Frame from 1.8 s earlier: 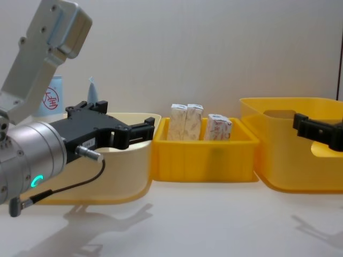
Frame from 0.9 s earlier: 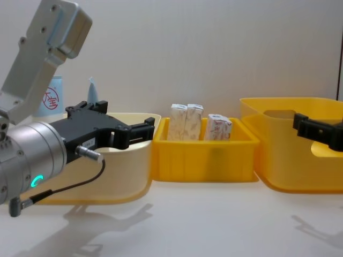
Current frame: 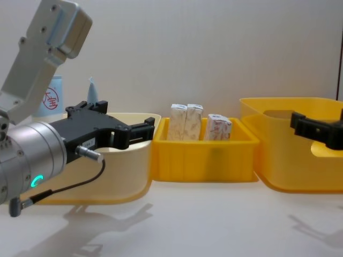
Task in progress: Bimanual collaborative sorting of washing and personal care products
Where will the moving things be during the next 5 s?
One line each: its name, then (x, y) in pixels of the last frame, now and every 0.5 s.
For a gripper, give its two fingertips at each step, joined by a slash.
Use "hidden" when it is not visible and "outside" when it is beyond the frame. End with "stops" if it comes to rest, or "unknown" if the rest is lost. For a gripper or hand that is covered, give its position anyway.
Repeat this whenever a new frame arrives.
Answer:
right gripper: (294, 120)/(342, 116) (263, 81)/(311, 85) (240, 60)/(287, 66) (222, 71)/(269, 78) (207, 83)/(253, 91) (204, 99)/(250, 105) (200, 109)/(245, 114) (198, 116)/(242, 118) (195, 120)/(238, 122) (200, 122)/(230, 123) (204, 123)/(226, 123)

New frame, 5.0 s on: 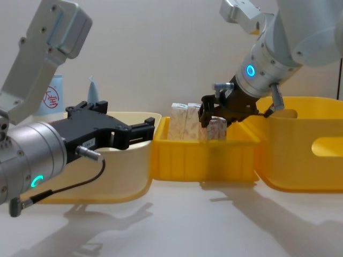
red-patterned tissue pack: (212, 142) (212, 142) (210, 133) (207, 96) (235, 58) (281, 30) (298, 51) (292, 68) (297, 82) (303, 102) (310, 130)
left gripper: (151, 127)/(103, 108) (151, 127)/(103, 108) (151, 127)/(103, 108) (151, 127)/(103, 108) (151, 127)/(103, 108) (151, 127)/(103, 108) (151, 127)/(103, 108) (151, 127)/(103, 108) (151, 127)/(103, 108) (149, 123)/(101, 104) (143, 115)/(96, 95)
right gripper: (204, 123)/(226, 123) (204, 123)/(226, 123) (200, 114)/(223, 112) (198, 74)/(219, 73) (226, 35)/(246, 34) (272, 9)/(291, 7) (290, 32)/(309, 29) (285, 48)/(303, 46) (290, 62)/(309, 59) (293, 72)/(315, 68) (290, 76)/(323, 70)

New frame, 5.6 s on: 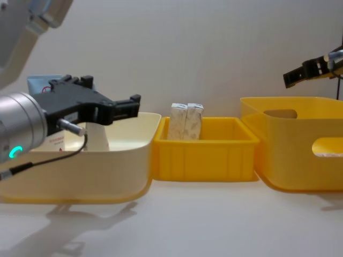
blue and white cleanser tube: (96, 127) (96, 127) (96, 127) (96, 127) (96, 127) (96, 127) (101, 127) (103, 127) (103, 127) (103, 127) (104, 122)
left gripper: (137, 104)/(89, 83) (120, 101)/(73, 84) (108, 103)/(64, 91) (109, 105)/(68, 95) (116, 109)/(77, 99) (120, 111)/(86, 102) (114, 109)/(95, 105) (111, 109)/(100, 106) (111, 109)/(100, 106) (111, 109)/(100, 106) (111, 103)/(100, 101)

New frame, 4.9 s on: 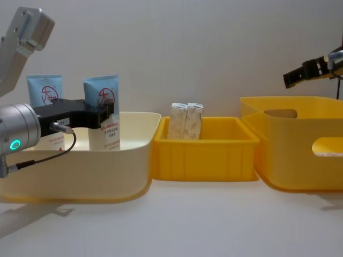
blue and white cleanser tube: (103, 127) (104, 102) (108, 69) (118, 31) (129, 16) (139, 13) (150, 11) (153, 12) (155, 14) (154, 17) (153, 17)
left gripper: (111, 109)/(100, 106) (110, 82)/(100, 80) (112, 45)/(101, 44) (117, 8)/(106, 8) (123, 0)/(112, 0) (132, 0)/(121, 0) (141, 0)/(130, 0) (143, 0)/(132, 0) stops
right gripper: (287, 81)/(332, 73) (287, 81)/(332, 73) (284, 80)/(328, 71) (270, 73)/(307, 62) (245, 66)/(277, 52) (223, 68)/(252, 47) (200, 70)/(228, 42) (180, 63)/(207, 34) (159, 56)/(185, 25) (149, 51)/(171, 27) (146, 48)/(164, 30)

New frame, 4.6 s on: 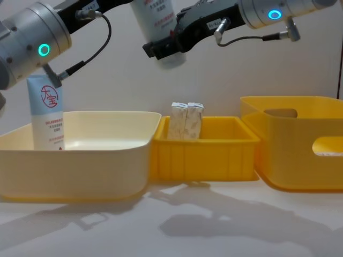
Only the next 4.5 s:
blue and white cleanser tube: (154, 17) (152, 17) (152, 17) (153, 17) (153, 17) (176, 11) (228, 2) (266, 12) (272, 43) (279, 74)
left gripper: (146, 0)/(135, 0) (146, 0)/(135, 0) (146, 0)/(135, 0) (151, 0)/(127, 0) (156, 0)/(119, 0) (159, 0)/(115, 0) stops
right gripper: (147, 50)/(168, 28) (145, 48)/(163, 30) (145, 48)/(163, 30) (146, 47)/(164, 30) (147, 46)/(164, 29) (168, 40)/(186, 23) (218, 31)/(236, 15) (259, 42)/(276, 25) (269, 72)/(285, 54) (279, 102)/(294, 84)

